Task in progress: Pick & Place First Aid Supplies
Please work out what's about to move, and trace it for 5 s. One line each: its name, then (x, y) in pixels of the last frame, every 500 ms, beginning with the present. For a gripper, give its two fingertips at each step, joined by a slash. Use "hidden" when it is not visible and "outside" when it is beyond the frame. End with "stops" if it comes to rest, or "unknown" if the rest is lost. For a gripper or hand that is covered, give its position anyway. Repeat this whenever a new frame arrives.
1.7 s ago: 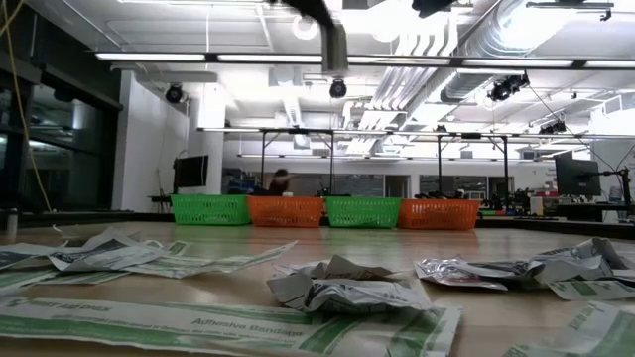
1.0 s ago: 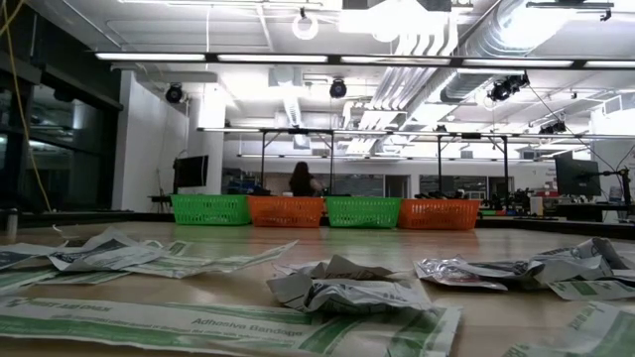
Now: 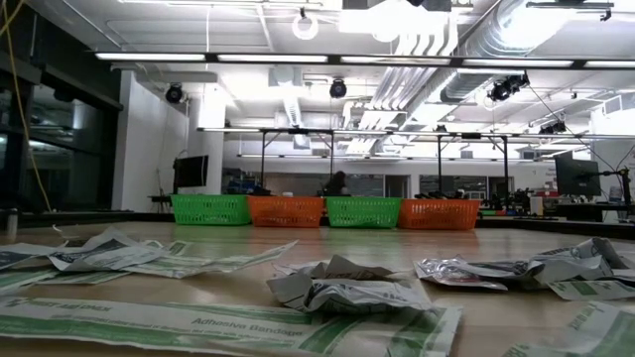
small white flat pack: hidden hidden hidden (399, 81) (414, 124) (421, 149) (423, 162) (426, 172) (430, 183) (433, 191) hidden
robot's left gripper: outside outside (316, 7)/(323, 10) (312, 52)/(319, 53) (287, 73)/(290, 70) (284, 73)/(284, 70) (285, 72)/(282, 69) (283, 77)/(279, 74) (283, 76)/(279, 73) (280, 68)/(276, 65) (277, 73)/(273, 70)
robot's right gripper: outside (368, 19)/(368, 19) (389, 53)/(389, 53) (404, 94)/(404, 94) (429, 137)/(429, 137) (436, 171)/(436, 171) (429, 173)/(429, 173) (444, 195)/(444, 195) (443, 201)/(442, 197) (435, 177)/(434, 166) (426, 140)/(433, 137)

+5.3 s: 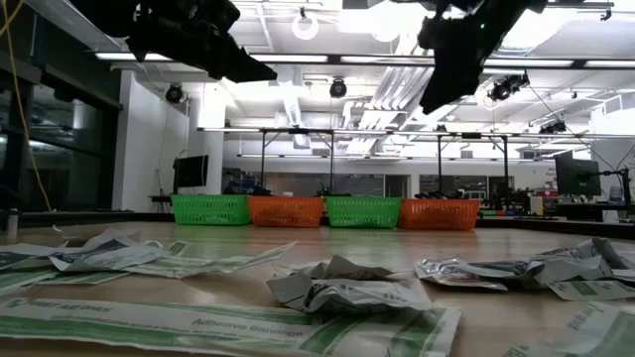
robot's left gripper: (276, 76)/(272, 72) (275, 77)/(271, 71) (277, 79)/(274, 73) (277, 81)/(276, 75) (273, 91)/(270, 86) (272, 92)/(270, 86) (273, 91)/(270, 86) (288, 21)/(281, 8) outside outside outside
robot's right gripper: (421, 108)/(423, 115) (488, 99)/(472, 116) (575, 128)/(527, 143) outside/(561, 212) (604, 264)/(565, 255) (588, 191)/(586, 191) outside outside outside outside outside

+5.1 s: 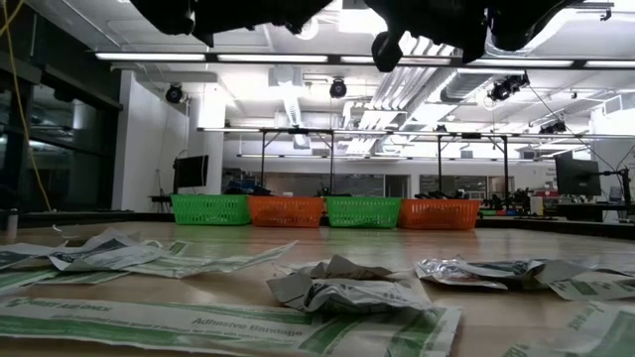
crumpled dark-printed packet: hidden (353, 3) (355, 5) (355, 5) (355, 5) (354, 8) (320, 94) (291, 153) (278, 185) hidden hidden
robot's left gripper: outside outside outside outside outside outside (328, 87)/(327, 87) (293, 152)/(294, 152) (288, 183)/(289, 183) (288, 182)/(292, 182) (295, 138)/(299, 137)
robot's right gripper: outside outside outside outside outside outside/(356, 15) (365, 61)/(364, 78) (369, 95)/(375, 107) (371, 99)/(377, 109) (372, 103)/(379, 113) (369, 96)/(373, 106)

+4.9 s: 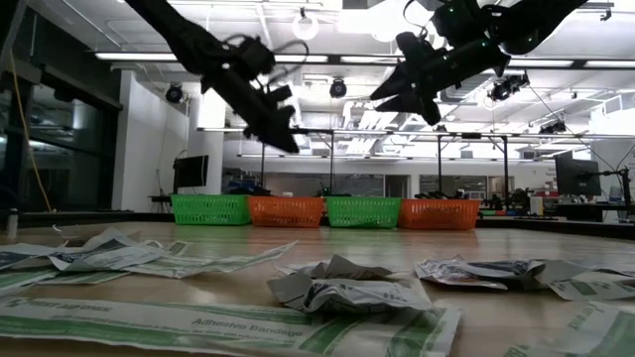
small white paper packet: (91, 238) (91, 238) (91, 238) (91, 238) (91, 238) (91, 238) (88, 238) (71, 235) (139, 163) (266, 75) (282, 58)
robot's left gripper: (293, 151)/(297, 151) (290, 101)/(294, 100) (245, 107)/(246, 104) (191, 101)/(182, 98) (141, 141)/(86, 133) (117, 237)/(41, 247) (103, 250)/(53, 260) (51, 258)/(45, 259) (95, 181)/(94, 181) (264, 81)/(264, 81) (283, 69)/(283, 69)
robot's right gripper: (370, 100)/(375, 110) (372, 77)/(370, 89) (377, 68)/(372, 81) (378, 67)/(373, 80) (378, 67)/(373, 80) (378, 67)/(373, 80) (379, 66)/(374, 79) (380, 66)/(374, 80) (381, 64)/(376, 78) (382, 64)/(376, 78) (394, 48)/(386, 62)

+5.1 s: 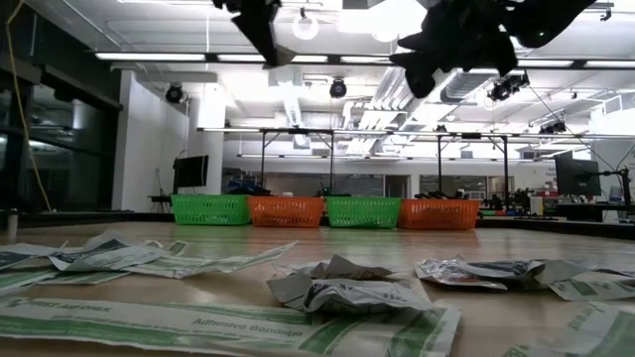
small white paper packet: (280, 58) (294, 137) (277, 161) (276, 178) hidden hidden hidden hidden hidden hidden hidden
robot's left gripper: (275, 67)/(275, 67) (291, 141)/(291, 141) (284, 169)/(284, 169) (286, 180)/(288, 178) (291, 163)/(294, 153) (290, 125)/(290, 118) (276, 93)/(276, 87) (265, 100)/(265, 92) (264, 84)/(265, 76) (264, 76)/(265, 66) (267, 108)/(266, 91)
robot's right gripper: (396, 45)/(389, 59) (392, 54)/(389, 64) (388, 67)/(390, 76) (389, 75)/(392, 83) (389, 78)/(391, 87) (378, 73)/(380, 80) (373, 81)/(376, 88) (365, 83)/(368, 90) (369, 82)/(369, 91) (424, 70)/(420, 82) (466, 60)/(459, 75)

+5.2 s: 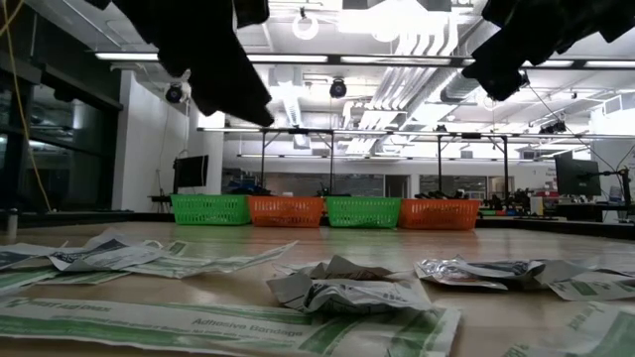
creased blue-and-white packet: (106, 252) (106, 252) (106, 252) (106, 252) (103, 253) (86, 257) (69, 261) (104, 182) (186, 147) (268, 112) (317, 90)
flat blue-and-white packet: (18, 256) (18, 256) (18, 256) (18, 256) (16, 256) (9, 255) (1, 254) hidden hidden hidden hidden
robot's left gripper: (272, 122)/(269, 101) (124, 185)/(109, 161) (111, 223)/(96, 209) (120, 230)/(104, 218) (109, 259)/(87, 248) (98, 262)/(85, 255) (72, 259)/(72, 259) (112, 165)/(112, 165) (198, 114)/(198, 114) (284, 93)/(284, 93) (307, 85)/(307, 85)
robot's right gripper: (471, 59)/(462, 74) (477, 56)/(467, 72) (476, 58)/(466, 73) (476, 58)/(466, 73) (478, 60)/(467, 75) (477, 63)/(467, 77) (477, 66)/(467, 80) (467, 38)/(457, 53) (451, 37)/(444, 51) (440, 37)/(434, 52) (417, 45)/(414, 59)

